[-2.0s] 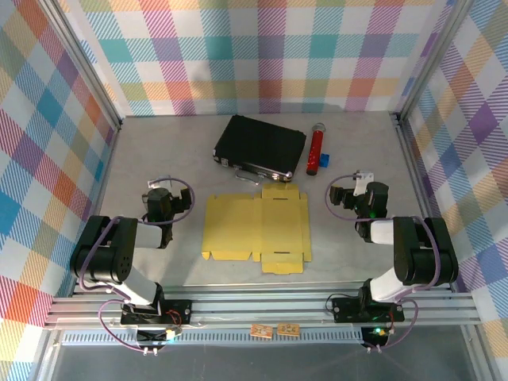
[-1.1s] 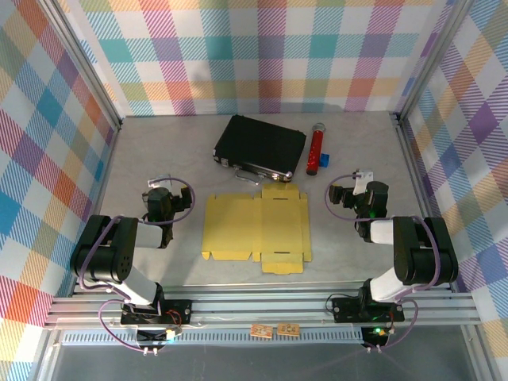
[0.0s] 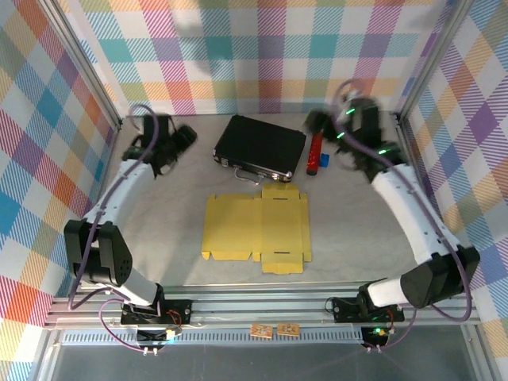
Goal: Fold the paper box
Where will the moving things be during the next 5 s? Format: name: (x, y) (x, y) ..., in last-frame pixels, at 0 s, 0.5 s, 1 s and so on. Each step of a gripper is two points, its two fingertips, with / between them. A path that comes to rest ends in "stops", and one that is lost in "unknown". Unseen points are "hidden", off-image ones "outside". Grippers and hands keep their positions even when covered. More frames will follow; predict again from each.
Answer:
yellow paper box: (260, 228) (260, 228) (260, 228) (260, 228) (259, 228) (259, 227) (260, 223) (264, 201) (256, 175) (248, 162) (245, 163)
robot's left gripper: (177, 150)/(191, 136) (236, 217)/(247, 210) (235, 230)/(244, 224) (234, 230)/(244, 226) (235, 230)/(244, 226) (235, 230)/(244, 226) (235, 230)/(244, 225) (229, 190)/(247, 180) (233, 130)/(252, 117) (182, 182)/(193, 158) (211, 181)/(208, 154)
robot's right gripper: (309, 119)/(328, 127) (303, 211)/(316, 219) (300, 237)/(313, 247) (291, 261)/(304, 270) (290, 255)/(302, 262) (291, 255)/(299, 261) (296, 254)/(297, 255) (297, 219)/(297, 219) (286, 169)/(287, 169) (278, 154)/(278, 154) (273, 155)/(273, 155)

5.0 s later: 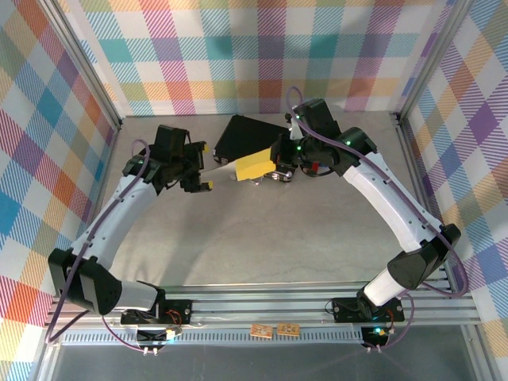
yellow paper box: (245, 163) (245, 164) (254, 165) (259, 171) (259, 170) (258, 164) (298, 168) (301, 170) (293, 189) (286, 195) (280, 198)
robot's left gripper: (211, 181)/(208, 154) (230, 166)/(229, 162) (228, 166)/(228, 165) (227, 163)/(227, 162) (226, 162)/(226, 162) (219, 171)/(217, 151) (186, 189)/(188, 163) (183, 196)/(188, 173) (227, 167)/(237, 147) (242, 158)/(256, 154) (250, 166)/(267, 176)
robot's right gripper: (273, 155)/(273, 155) (272, 155)/(272, 155) (283, 141)/(298, 157) (297, 159)/(301, 181) (294, 160)/(294, 173) (296, 153)/(296, 154) (346, 154)/(346, 155) (327, 147)/(327, 148) (304, 150)/(304, 150) (292, 160)/(292, 160) (286, 163)/(286, 164)

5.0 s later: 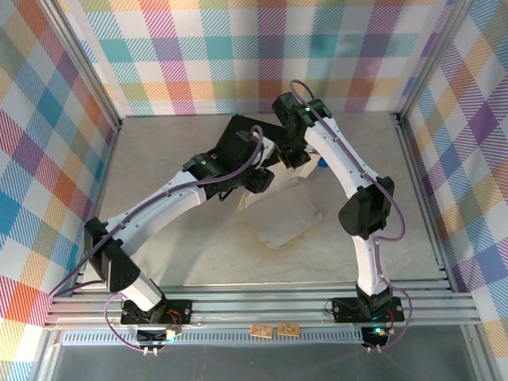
yellow paper box: (280, 198) (279, 200) (278, 203) (277, 204) (274, 206) (271, 210) (268, 212) (268, 212) (270, 212) (270, 212) (277, 210)
robot's left gripper: (250, 166)/(267, 176) (262, 175)/(263, 176) (259, 182)/(259, 182) (258, 183)/(259, 183) (249, 180)/(257, 186) (216, 174)/(226, 161) (228, 180)/(232, 168) (233, 187)/(238, 174) (240, 184)/(241, 182) (228, 182)/(235, 168) (211, 197)/(216, 192)
robot's right gripper: (285, 163)/(286, 164) (279, 159)/(285, 167) (274, 167)/(279, 175) (275, 168)/(277, 172) (276, 172)/(276, 173) (262, 168)/(262, 169) (257, 170)/(257, 170) (257, 170)/(257, 171) (259, 170)/(259, 171) (261, 172)/(262, 173) (273, 179)/(274, 180)

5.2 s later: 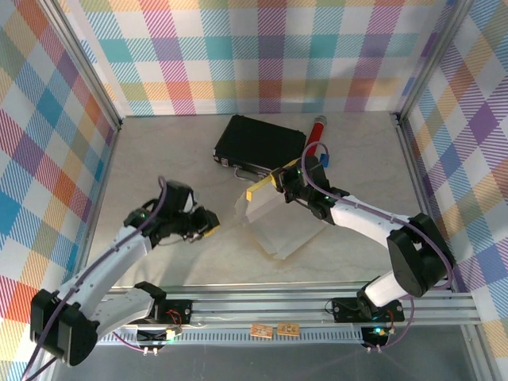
yellow paper box: (280, 210) (278, 206) (277, 206) (278, 206) (284, 206) (285, 207) (280, 209) (278, 205) (281, 201) (290, 197) (293, 195)
robot's left gripper: (215, 228)/(219, 225) (234, 239)/(243, 236) (233, 225)/(241, 221) (245, 220)/(254, 215) (232, 220)/(245, 217) (235, 214)/(246, 210) (249, 215)/(262, 213) (235, 217)/(250, 217) (242, 210)/(248, 211) (219, 197)/(232, 194) (239, 200)/(248, 201)
robot's right gripper: (272, 174)/(272, 175) (272, 173)/(272, 173) (271, 168)/(271, 169) (272, 170)/(272, 170) (274, 173)/(274, 174) (275, 170)/(276, 171) (276, 168)/(276, 169) (280, 168)/(280, 168) (281, 167)/(281, 168) (299, 153)/(299, 154) (308, 150)/(308, 150)

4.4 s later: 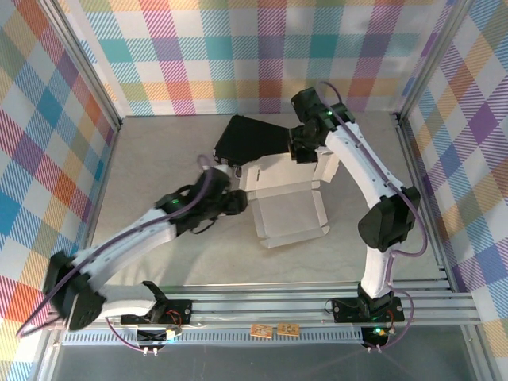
yellow paper box: (289, 198) (293, 196) (296, 194) (301, 193) (296, 194) (293, 195) (291, 202) (289, 208) (290, 211) (293, 208) (293, 206)
robot's left gripper: (227, 199)/(242, 198) (235, 205)/(245, 204) (252, 192)/(261, 195) (265, 189)/(266, 190) (262, 187)/(263, 187) (255, 187)/(257, 188) (236, 183)/(255, 182) (195, 188)/(205, 182) (204, 194)/(213, 188) (239, 210)/(245, 212) (246, 214)/(251, 216)
robot's right gripper: (294, 154)/(294, 155) (306, 148)/(307, 148) (310, 154)/(311, 154) (312, 153)/(312, 153) (310, 151)/(310, 151) (303, 153)/(303, 154) (296, 163)/(296, 164) (274, 168)/(275, 169) (284, 178)/(284, 178) stops

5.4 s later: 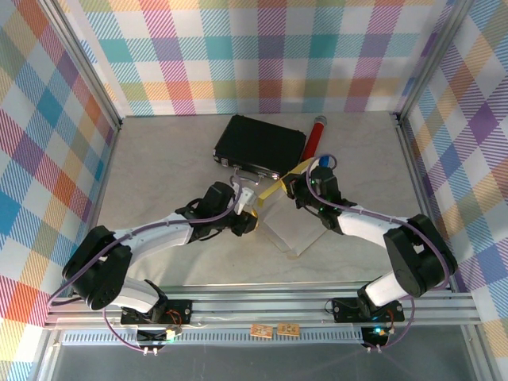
robot's left gripper: (251, 218)/(256, 221) (259, 222)/(264, 226) (263, 223)/(266, 226) (265, 219)/(269, 221) (267, 215)/(269, 217) (271, 214)/(274, 215) (271, 217)/(278, 221) (261, 210)/(269, 218) (245, 213)/(248, 216) (256, 221)/(259, 224) (261, 219)/(264, 221)

